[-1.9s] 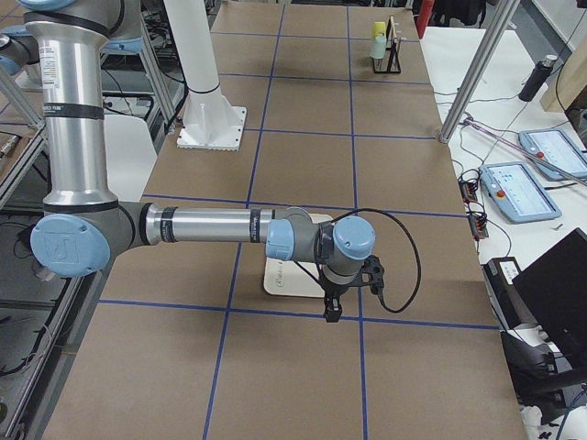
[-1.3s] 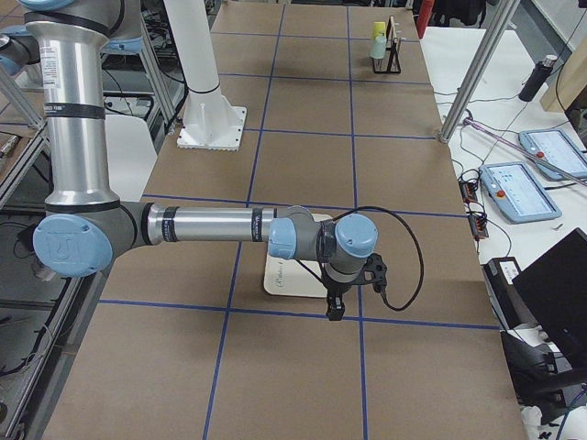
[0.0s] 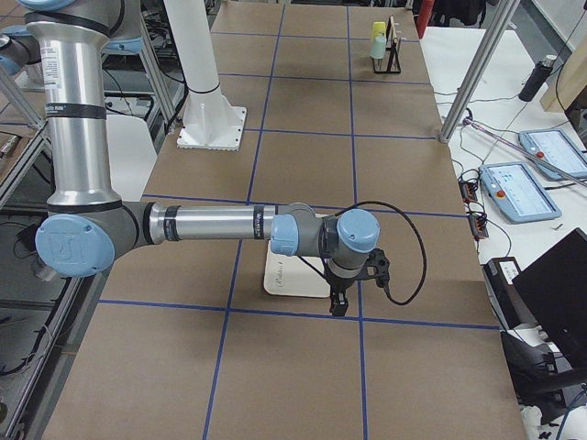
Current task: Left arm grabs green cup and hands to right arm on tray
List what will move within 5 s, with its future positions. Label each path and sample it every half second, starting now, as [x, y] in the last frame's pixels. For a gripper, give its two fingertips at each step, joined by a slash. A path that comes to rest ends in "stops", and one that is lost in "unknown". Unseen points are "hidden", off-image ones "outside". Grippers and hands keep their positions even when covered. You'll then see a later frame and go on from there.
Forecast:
pale green cup: [378, 48] [378, 48] [378, 48] [378, 48] [378, 48] [380, 42] [382, 33] [381, 31] [376, 34] [368, 40] [352, 49]
robot's left gripper: [367, 2]/[364, 8] [377, 14]/[377, 22] [377, 26]/[380, 35] [379, 34]/[382, 44] [380, 40]/[383, 51] [382, 43]/[384, 51] [385, 34]/[386, 41] [384, 12]/[386, 20] [381, 17]/[385, 23] [369, 42]/[377, 40] [342, 57]/[354, 50]
robot's right gripper: [330, 278]/[334, 310] [331, 278]/[336, 309] [332, 279]/[337, 310] [333, 279]/[337, 311] [333, 279]/[337, 311] [332, 280]/[337, 311] [343, 272]/[350, 303] [376, 254]/[386, 283] [384, 197]/[388, 224] [367, 144]/[366, 171] [344, 99]/[341, 124]

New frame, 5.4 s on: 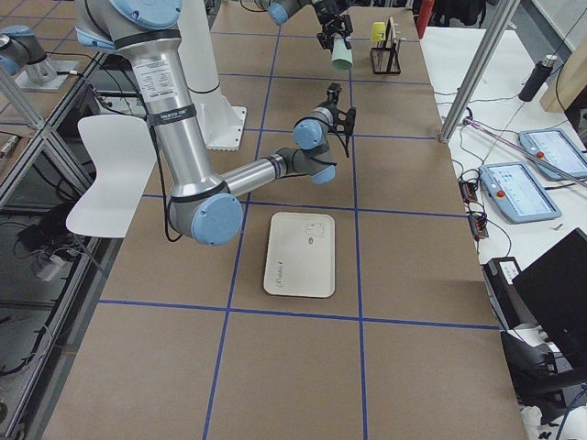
pale green cup: [341, 55] [336, 53] [331, 52] [328, 53] [325, 55] [324, 55] [324, 55] [324, 55] [324, 54] [328, 56] [334, 59]
robot's left gripper: [331, 58]/[345, 50] [326, 55]/[342, 47] [325, 56]/[340, 47] [319, 60]/[335, 52] [317, 61]/[332, 54] stops
robot's right gripper: [335, 78]/[331, 102] [331, 65]/[328, 89] [329, 61]/[326, 85] [331, 62]/[328, 85] [331, 62]/[328, 83] [331, 66]/[330, 76] [331, 64]/[330, 75] [331, 64]/[329, 75] [331, 65]/[330, 74] [331, 69]/[331, 70] [332, 70]/[332, 71]

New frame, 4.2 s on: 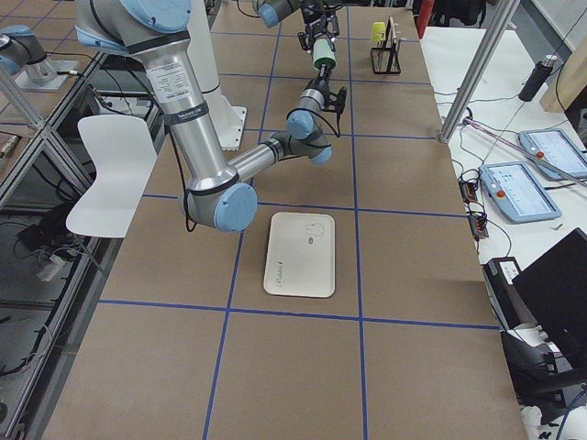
pale green cup: [324, 54] [330, 57] [336, 60] [357, 76] [372, 110] [384, 146] [396, 183] [371, 201] [343, 218] [321, 231] [312, 237]
robot's left gripper: [317, 61]/[333, 54] [314, 61]/[335, 50] [315, 61]/[336, 50] [316, 60]/[336, 49] [318, 63]/[335, 53] [338, 53]/[347, 52] [357, 35]/[362, 41] [365, 19]/[366, 30] [367, 8]/[370, 18] stops
robot's right gripper: [331, 66]/[330, 73] [331, 70]/[331, 70] [334, 72]/[334, 73] [357, 90]/[357, 90] [383, 121]/[383, 122] [403, 158]/[403, 159] [402, 191]/[402, 192] [369, 230]/[369, 231] [342, 233]/[342, 234] [326, 237]/[327, 237] [317, 244]/[317, 244]

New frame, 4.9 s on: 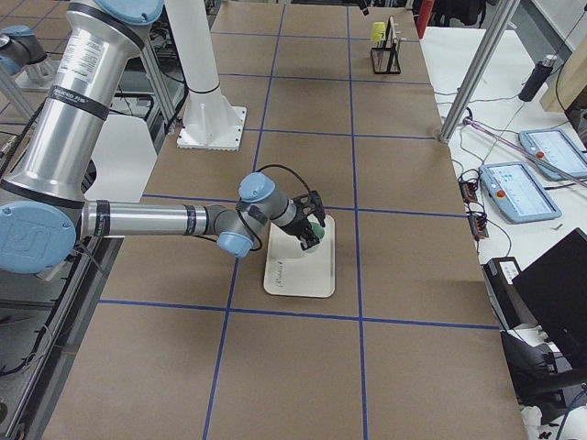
pale green cup: [312, 236] [311, 242] [311, 247] [310, 252] stops
robot's left gripper: [367, 5]/[369, 16] [366, 6]/[368, 17] [366, 6]/[368, 17] outside/[371, 8] outside outside outside outside stops
robot's right gripper: [318, 243]/[318, 243] [315, 244]/[316, 248] [310, 224]/[316, 246] [320, 215]/[327, 243] [331, 230]/[338, 259] [325, 260]/[329, 291] [328, 269]/[329, 301] [332, 262]/[329, 293] [330, 261]/[327, 292] [330, 261]/[327, 292] [326, 266]/[325, 297]

